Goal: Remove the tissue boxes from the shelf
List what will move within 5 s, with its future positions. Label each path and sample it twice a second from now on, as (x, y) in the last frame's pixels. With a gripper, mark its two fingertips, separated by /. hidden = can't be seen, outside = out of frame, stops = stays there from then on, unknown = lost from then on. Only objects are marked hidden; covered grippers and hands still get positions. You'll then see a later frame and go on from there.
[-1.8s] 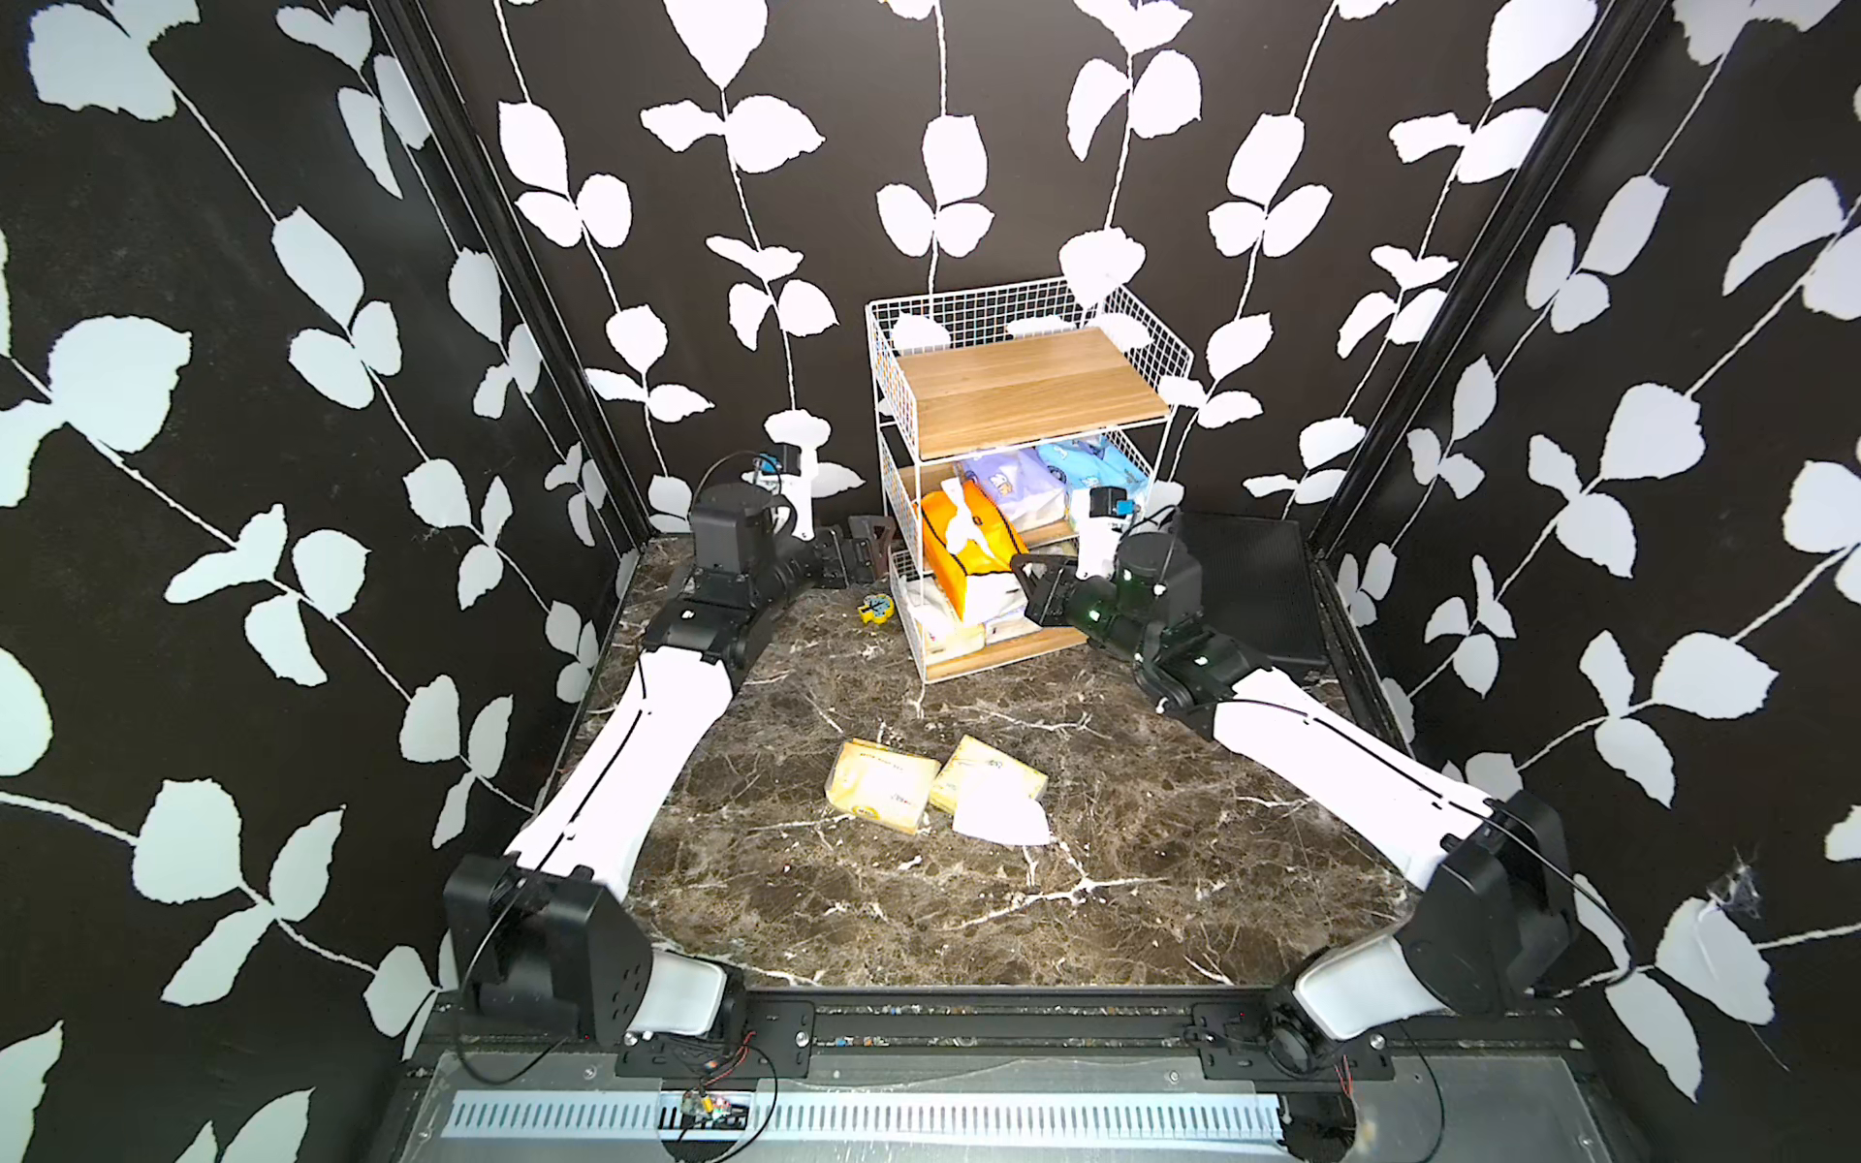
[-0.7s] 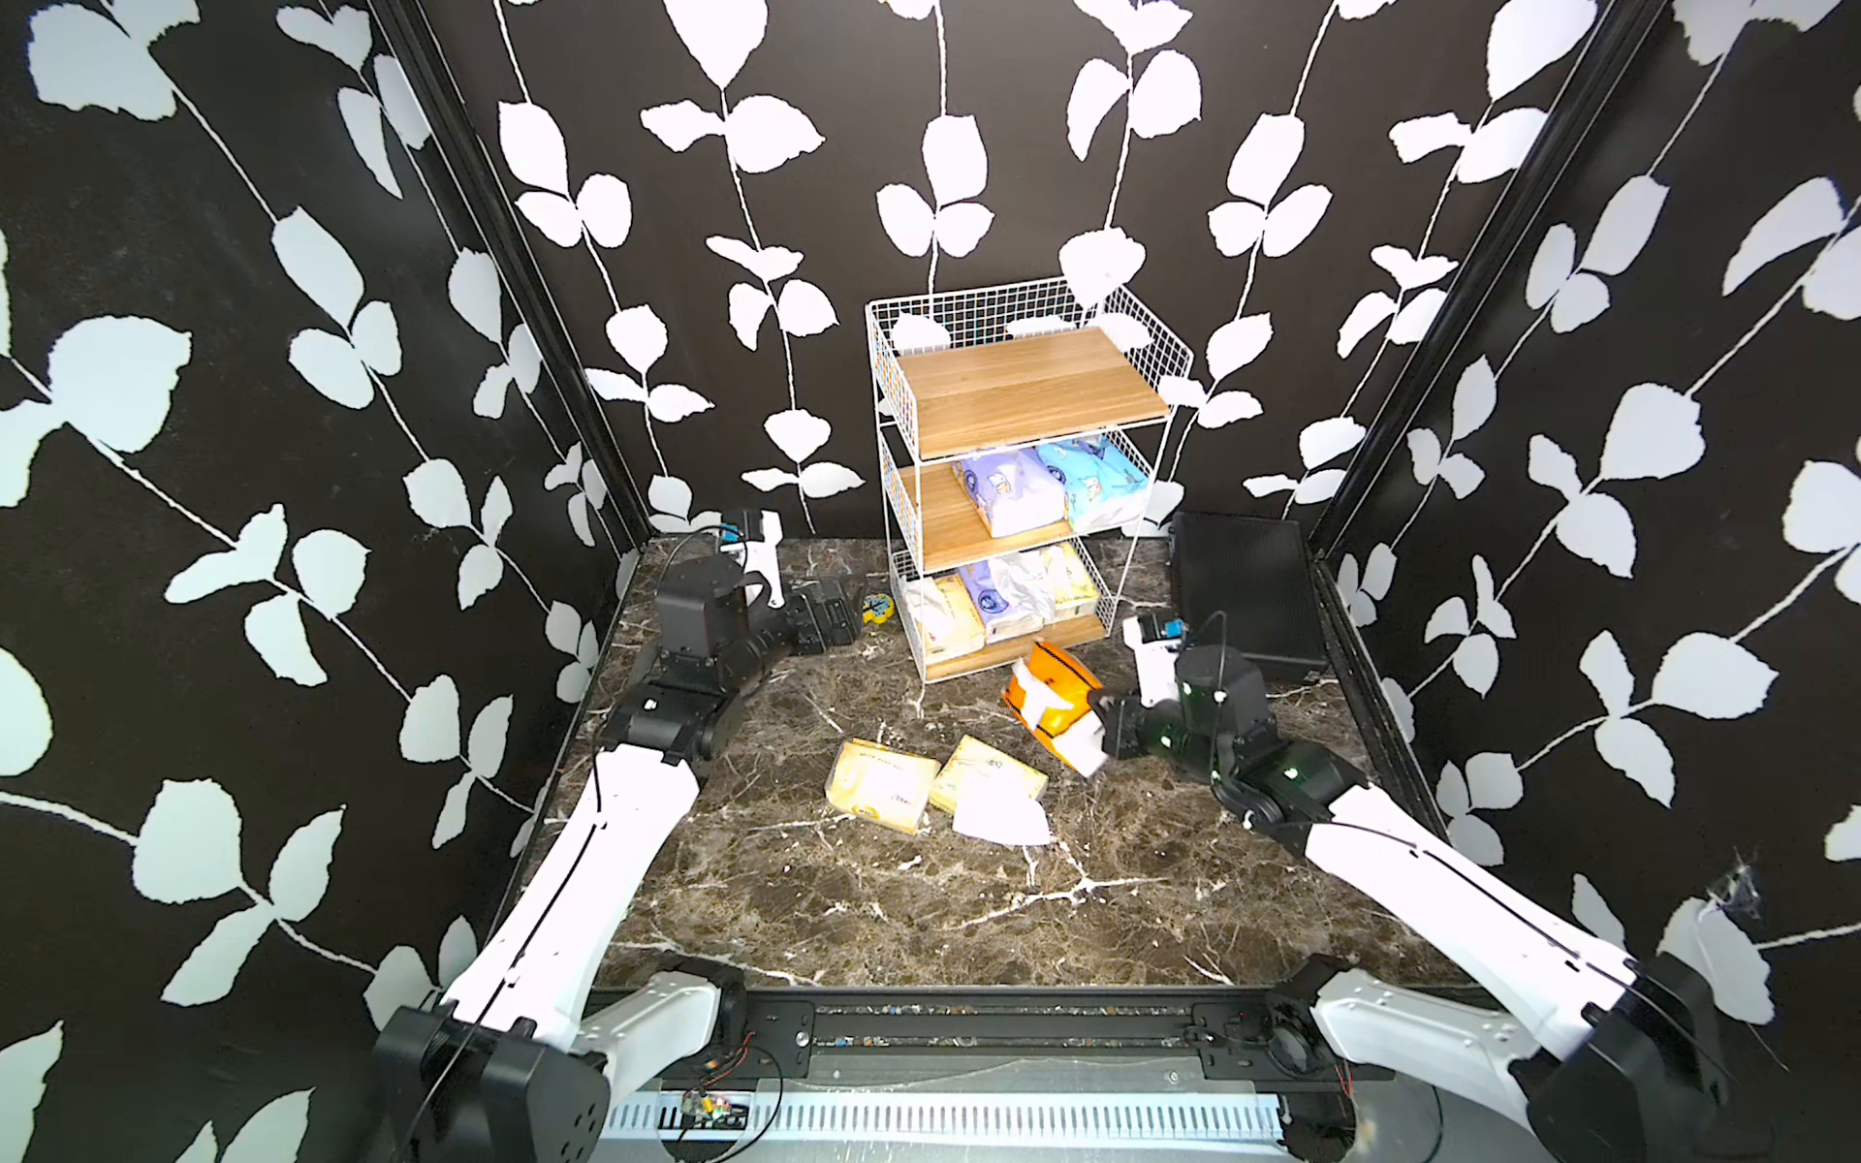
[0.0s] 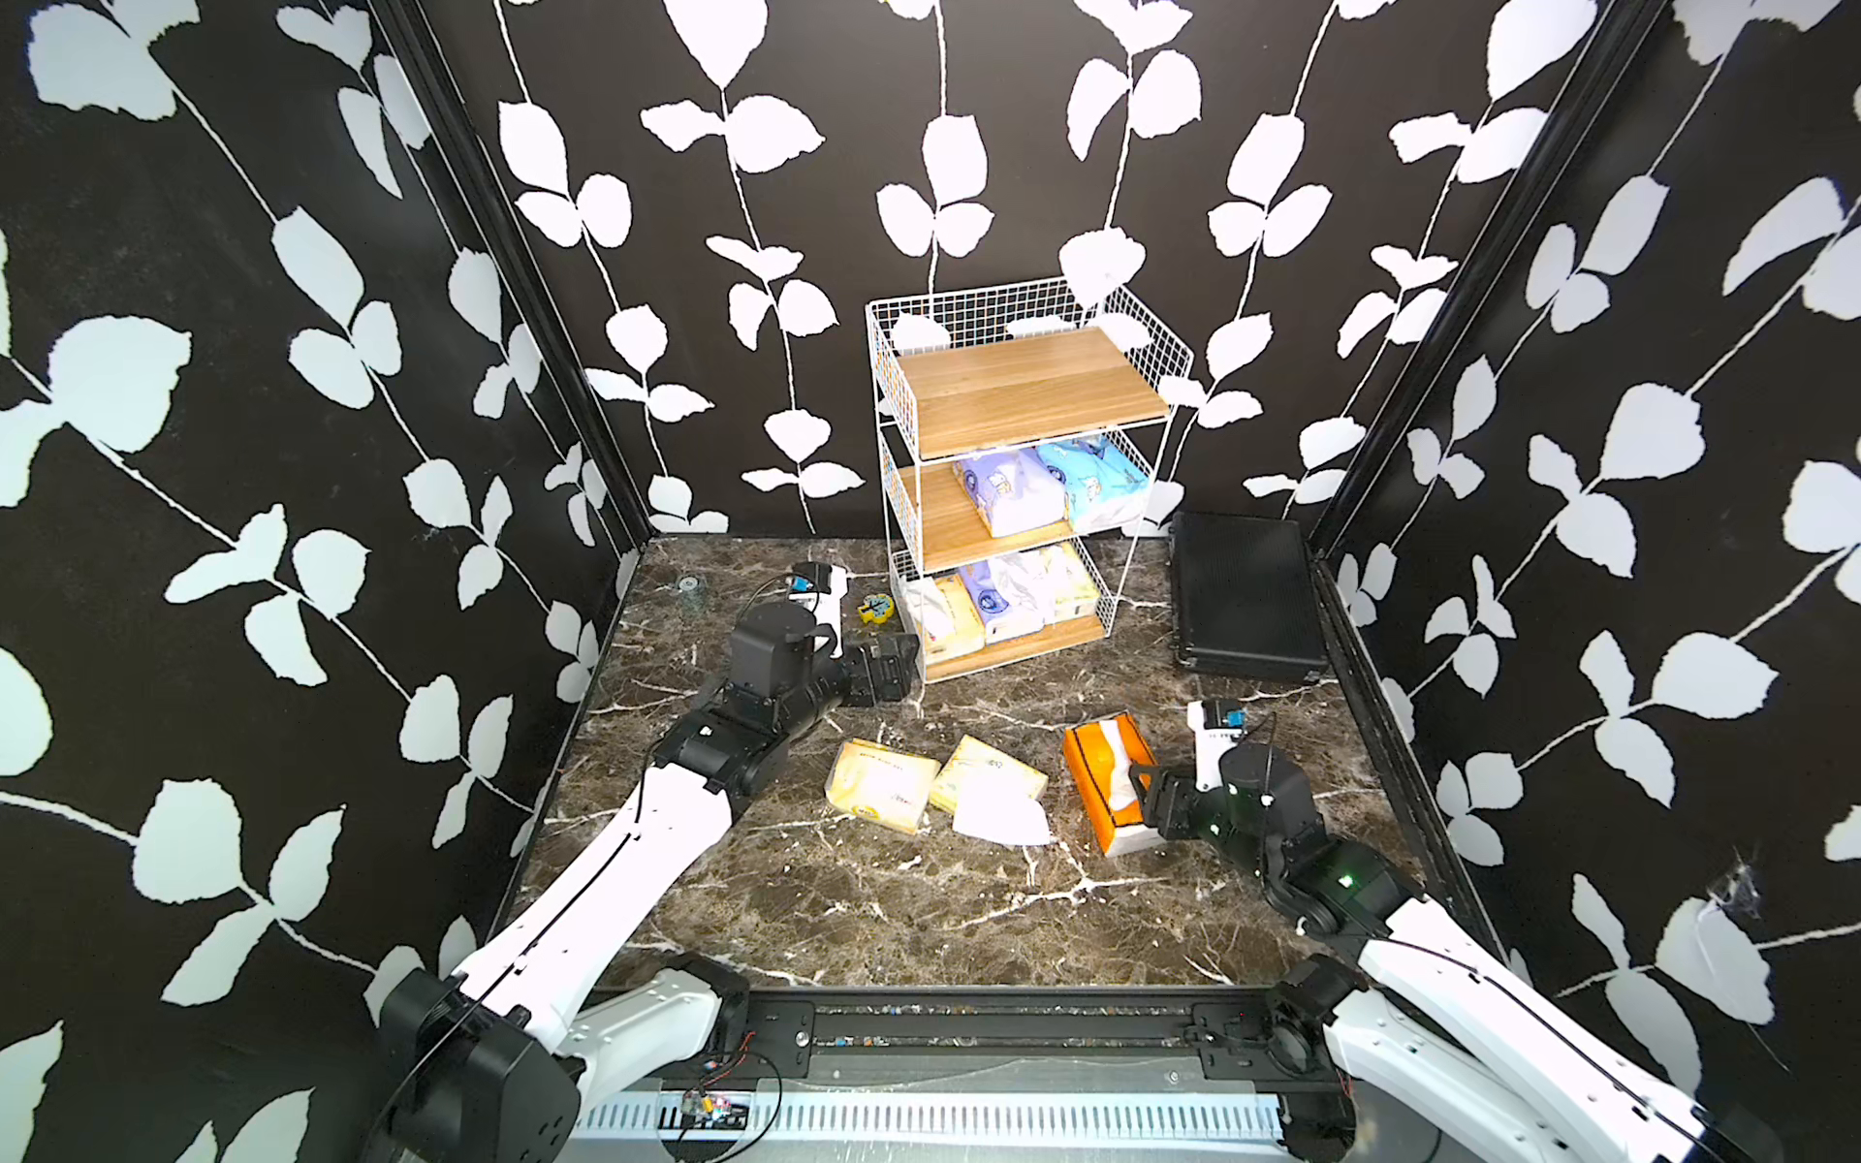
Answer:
robot's left gripper: (848, 642)/(917, 642) (870, 637)/(938, 639) (910, 581)/(976, 592) (883, 576)/(946, 584) (880, 553)/(945, 567) (881, 550)/(946, 565) (878, 550)/(943, 565) (885, 553)/(949, 566) (890, 554)/(952, 564) (900, 556)/(963, 568) (905, 553)/(969, 571)
robot's right gripper: (1132, 770)/(1175, 770) (1066, 738)/(1107, 735) (1059, 753)/(1099, 748) (1099, 722)/(1139, 716) (1054, 670)/(1093, 670) (1039, 619)/(1078, 621) (1063, 565)/(1096, 578) (1044, 482)/(1073, 499) (1013, 475)/(1044, 495) (991, 478)/(1025, 499) (1006, 486)/(1022, 495)

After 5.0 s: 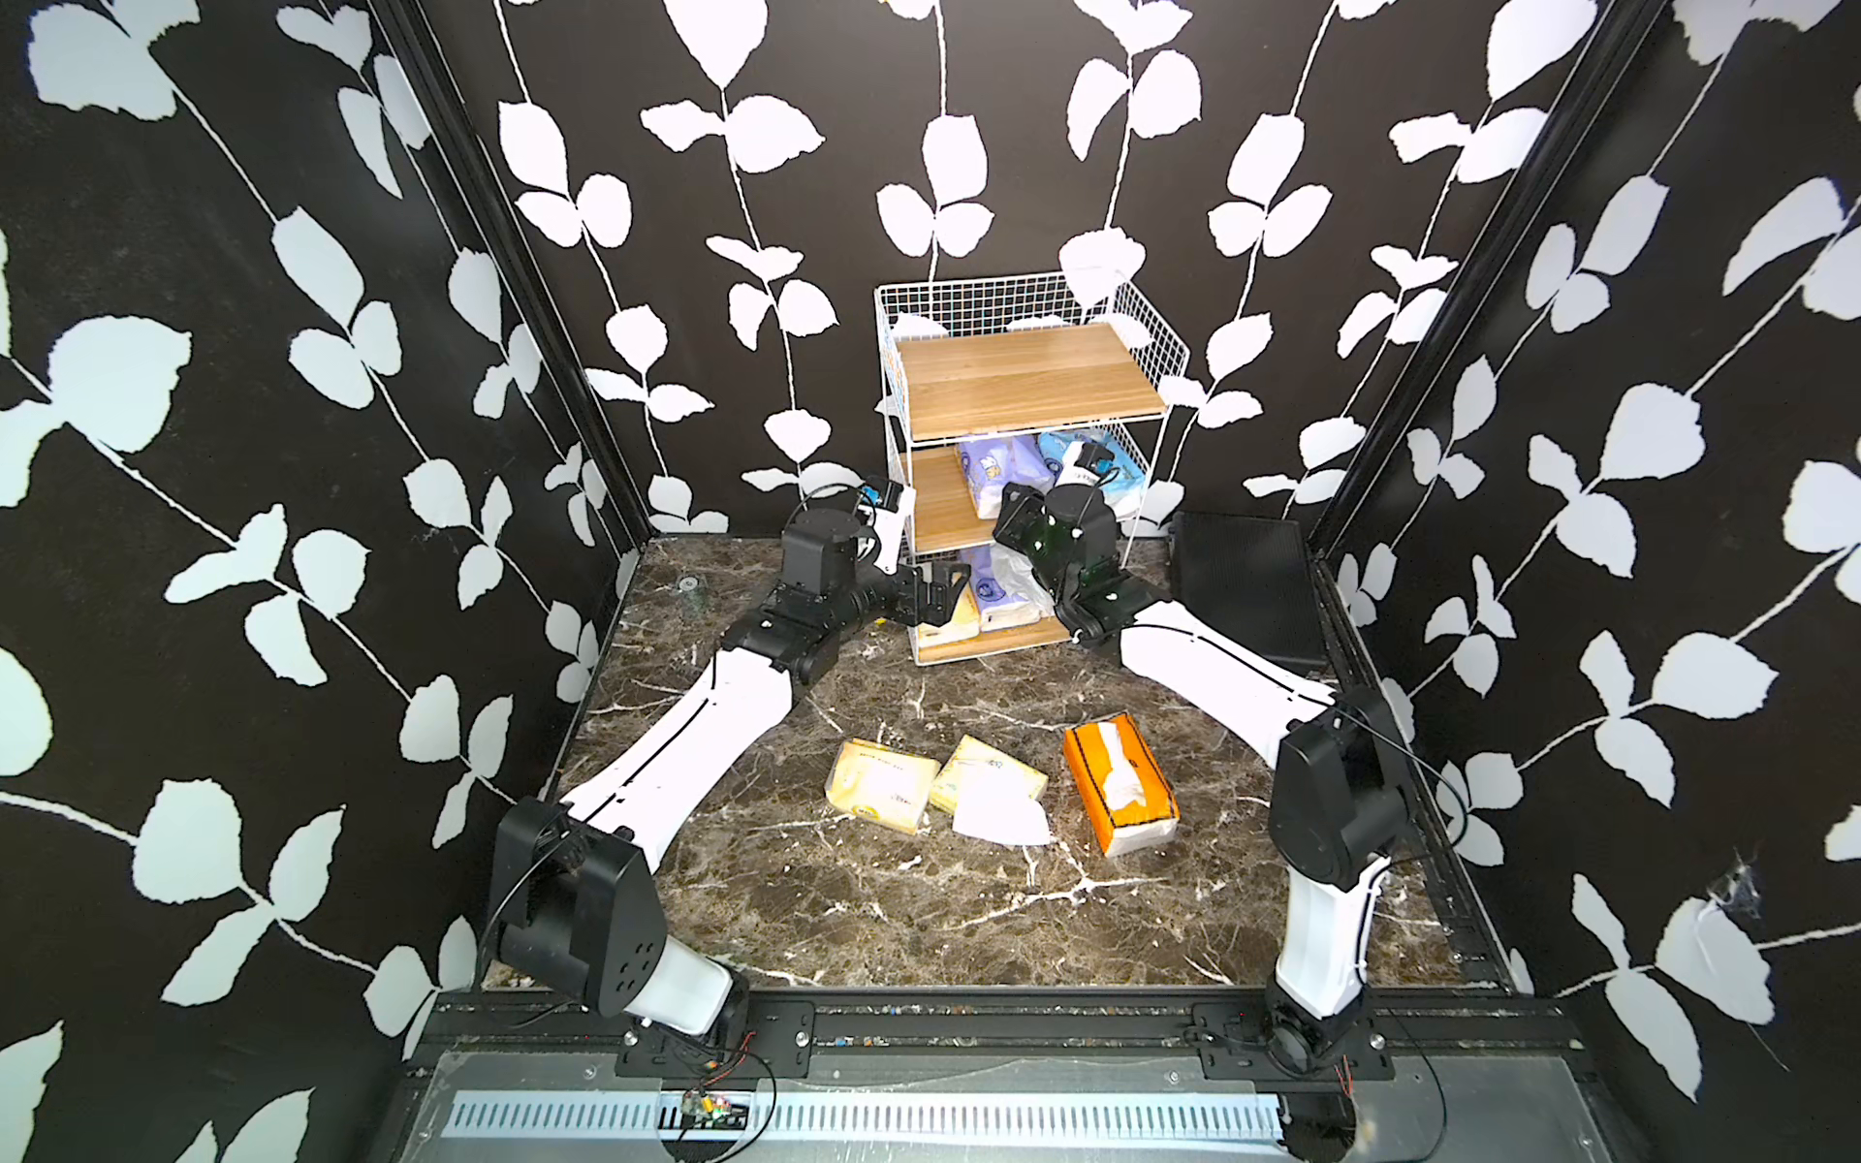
yellow and white tissue pack: (945, 602) (945, 602) (945, 602) (945, 602) (945, 602) (945, 602) (945, 602) (945, 602) (948, 605) (965, 622) (974, 631)
robot's left gripper: (905, 553)/(969, 571) (895, 551)/(962, 570) (893, 552)/(960, 573) (895, 554)/(961, 577) (897, 555)/(962, 577) (897, 555)/(962, 577) (889, 556)/(956, 577) (854, 496)/(932, 519) (910, 506)/(974, 522) (948, 509)/(1007, 528) (968, 539)/(1030, 575)
robot's right gripper: (1006, 486)/(1022, 495) (1021, 498)/(1023, 498) (1007, 493)/(1049, 511) (991, 473)/(1038, 496) (986, 454)/(1030, 477) (1011, 474)/(1016, 476) (1041, 517)/(1043, 517) (1088, 533)/(1115, 538) (1112, 606)/(1152, 605) (1124, 627)/(1170, 624) (1168, 586)/(1220, 599)

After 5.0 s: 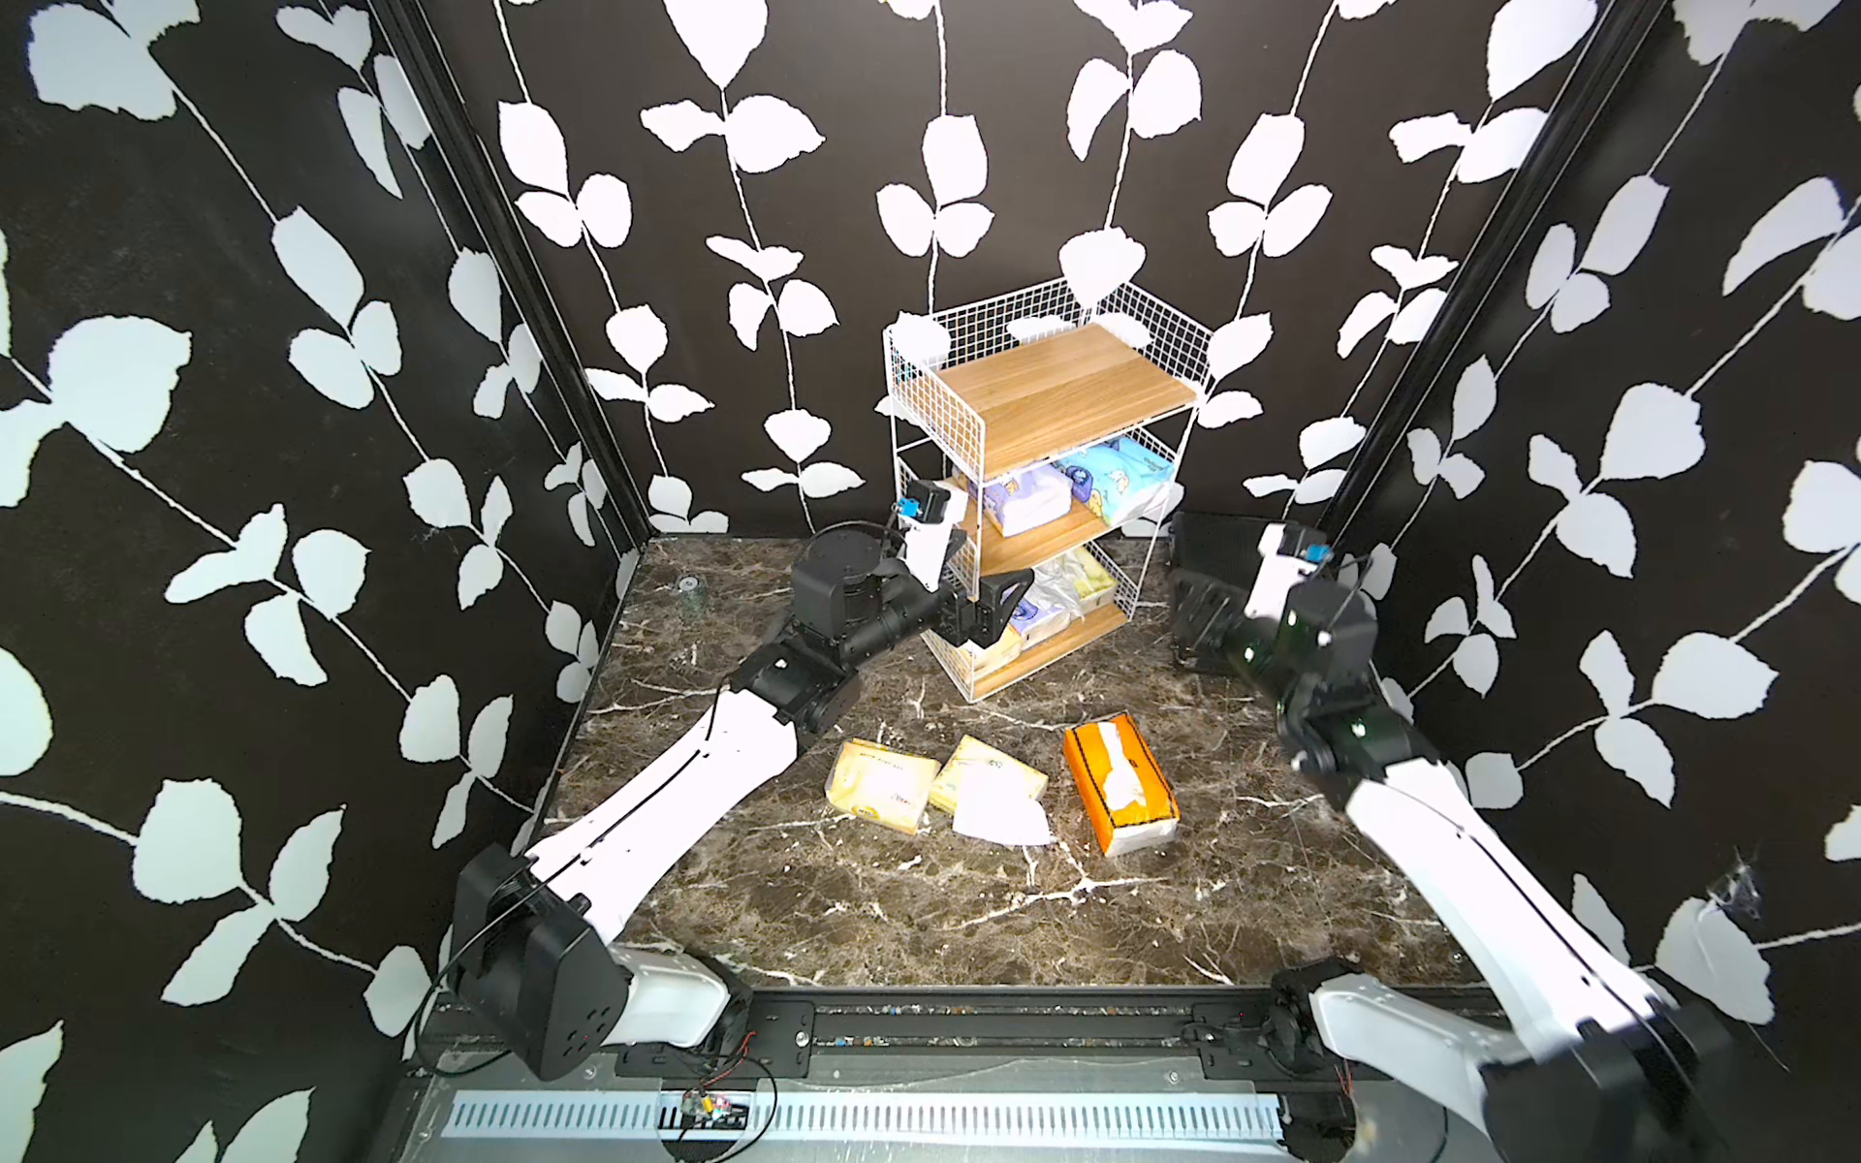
blue tissue pack: (1120, 477) (1120, 477) (1120, 477) (1120, 477) (1121, 479) (1142, 497) (1177, 555) (1204, 677) (1210, 754) stops
robot's left gripper: (967, 538)/(1029, 574) (950, 580)/(1014, 619) (946, 585)/(1010, 623) (948, 593)/(1011, 632) (945, 595)/(1008, 634) (946, 595)/(1009, 631) (948, 574)/(1014, 599) (950, 568)/(1017, 591) (922, 566)/(993, 597) (930, 568)/(1000, 596) (944, 540)/(1015, 567)
robot's right gripper: (1171, 575)/(1222, 591) (1155, 499)/(1187, 532) (1140, 480)/(1168, 515) (1116, 488)/(1143, 518) (1127, 501)/(1141, 513) (1158, 497)/(1162, 500) (1214, 577)/(1218, 579) (1232, 717)/(1238, 720) (1220, 765)/(1261, 792) (1200, 693)/(1243, 719) (1121, 507)/(1154, 525)

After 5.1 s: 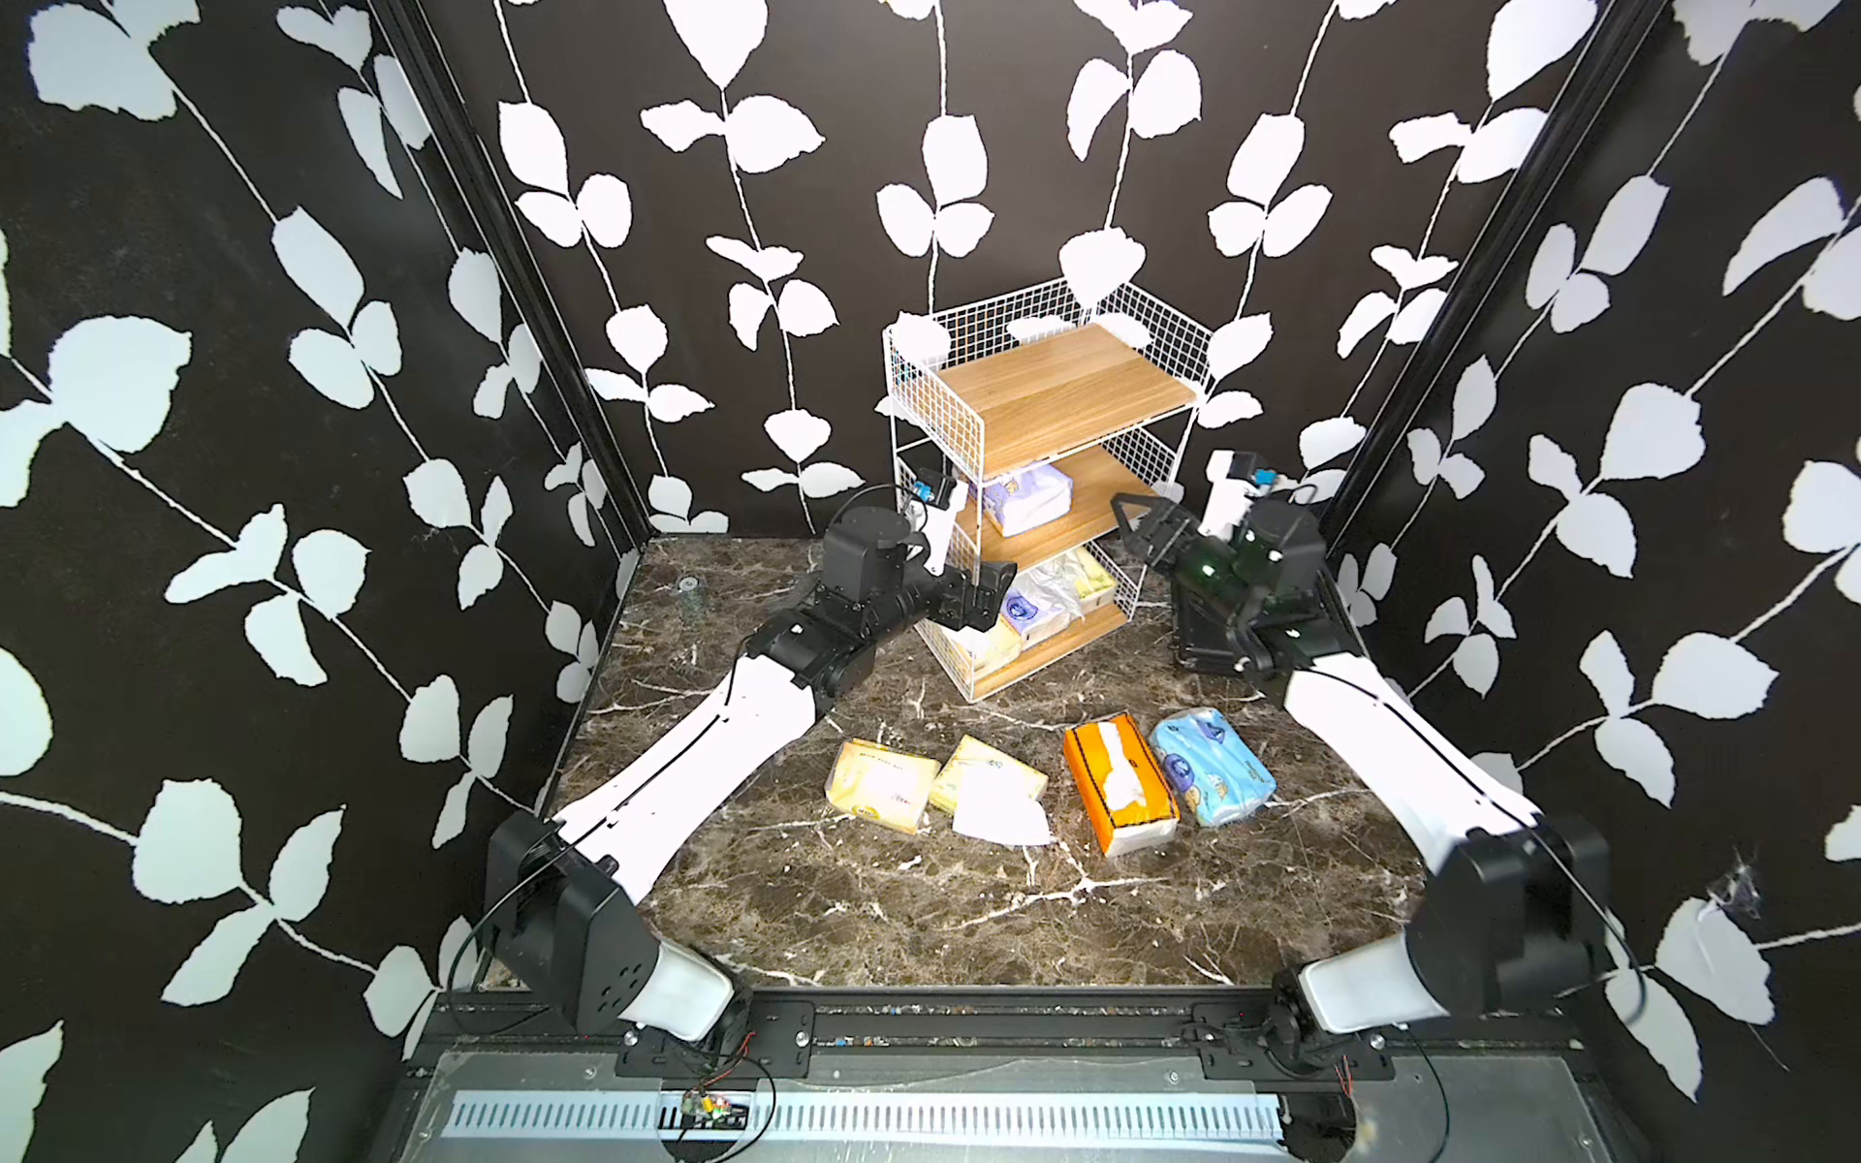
purple tissue pack: (1021, 491) (1021, 491) (1015, 491) (1006, 488) (995, 488) (1053, 544) (1078, 633) (1056, 698) (1006, 748) (1006, 768) (1022, 767)
yellow pack with protruding white tissue: (989, 788) (989, 788) (989, 788) (989, 788) (989, 788) (989, 788) (989, 788) (989, 788) (964, 816) (942, 846) (942, 846)
robot's left gripper: (944, 542)/(1015, 569) (951, 546)/(1020, 578) (957, 551)/(1023, 586) (956, 551)/(1022, 587) (952, 550)/(1019, 586) (940, 530)/(1011, 559) (917, 513)/(992, 535) (895, 519)/(970, 532) (876, 532)/(949, 541) (858, 534)/(935, 547) (859, 561)/(934, 579)
robot's right gripper: (1112, 500)/(1145, 517) (1065, 476)/(1099, 491) (1049, 470)/(1084, 483) (1028, 475)/(1061, 484) (1033, 491)/(1035, 491) (1096, 549)/(1098, 549) (1136, 649)/(1138, 649) (1094, 684)/(1096, 684) (1049, 735)/(1052, 735) (1046, 758)/(1048, 758) (1071, 777)/(1074, 776)

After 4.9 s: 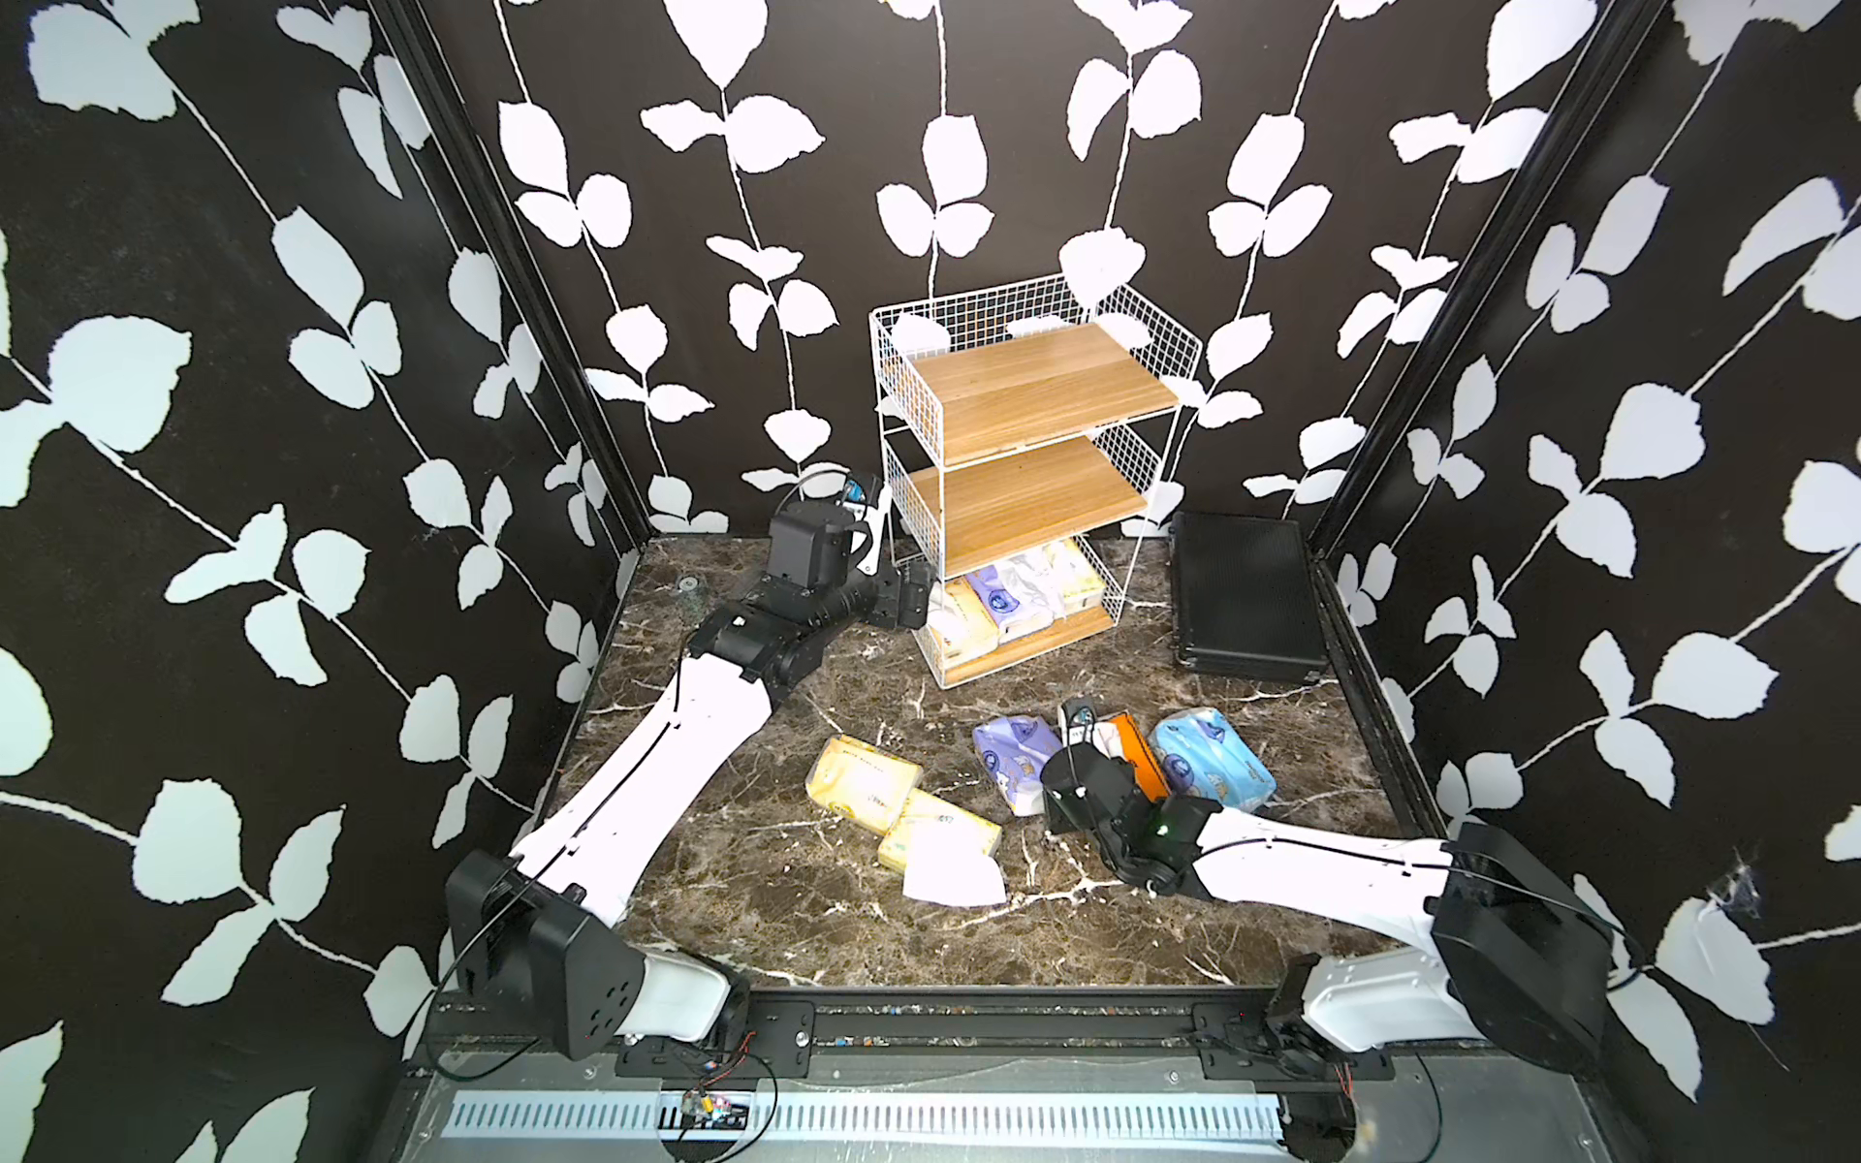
robot's right gripper: (1065, 766)/(1068, 765) (1046, 771)/(1092, 761) (989, 755)/(1028, 743) (1005, 687)/(1045, 686) (1057, 646)/(1098, 652) (1014, 618)/(1044, 631) (959, 603)/(991, 617) (972, 616)/(1011, 630) (972, 627)/(1010, 642) (973, 625)/(993, 634) (981, 633)/(987, 635)

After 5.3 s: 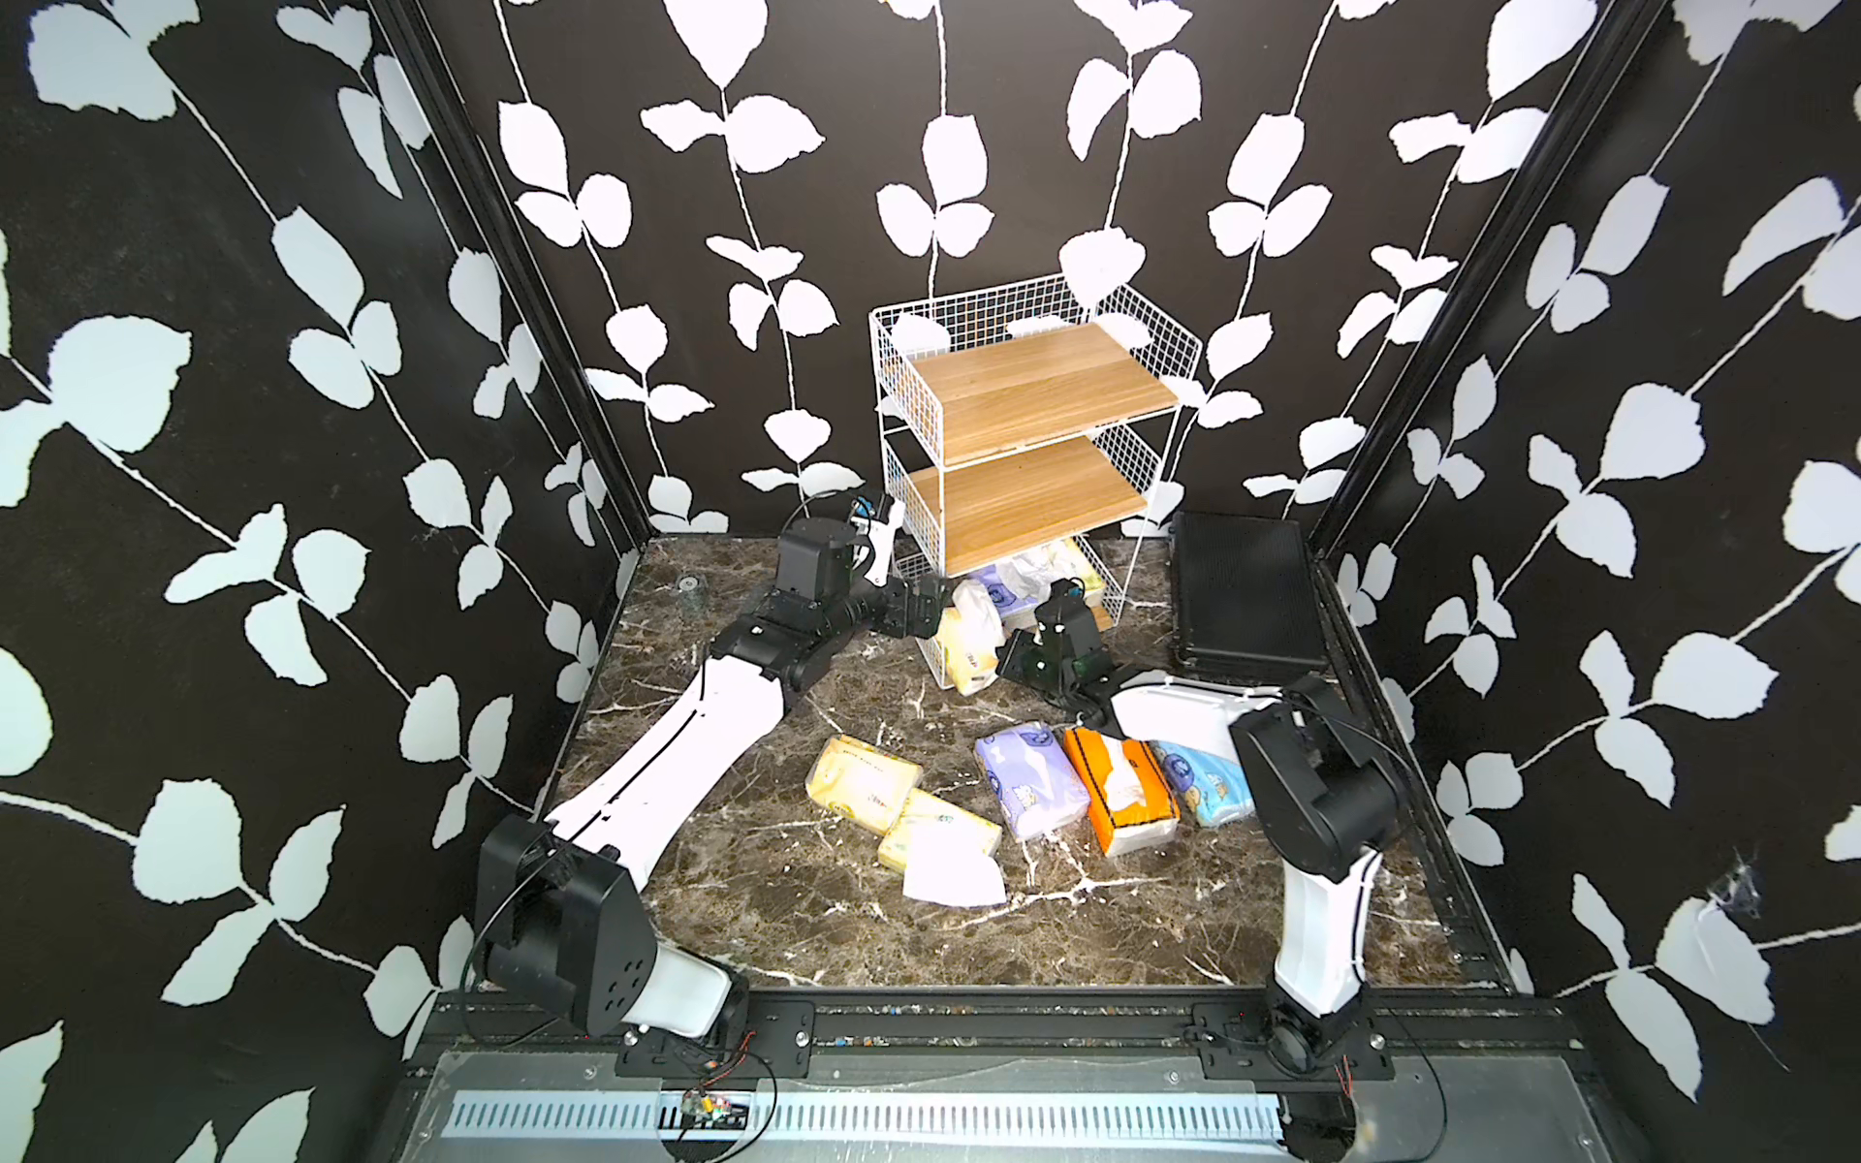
yellow and white tissue pack: (968, 637) (991, 668) (986, 710) (954, 746) (906, 746) (887, 765) stops
yellow tissue pack: (864, 782) (864, 782) (864, 782) (861, 784) (844, 797) (826, 823) stops
robot's left gripper: (882, 567)/(950, 584) (887, 573)/(956, 579) (873, 562)/(943, 566) (864, 565)/(933, 565) (809, 592)/(887, 604) (783, 618)/(864, 633) (779, 614)/(857, 628) (783, 614)/(860, 630) (796, 614)/(870, 632) (812, 544)/(888, 550) (898, 541)/(967, 552)
robot's right gripper: (997, 648)/(1002, 651) (1030, 682)/(1036, 683) (1018, 710)/(1025, 709) (991, 741)/(998, 739) (937, 743)/(943, 740) (914, 761)/(935, 749) (905, 716)/(947, 702) (938, 671)/(979, 668) (995, 624)/(1038, 629) (1071, 626)/(1114, 636) (1048, 652)/(1087, 665)

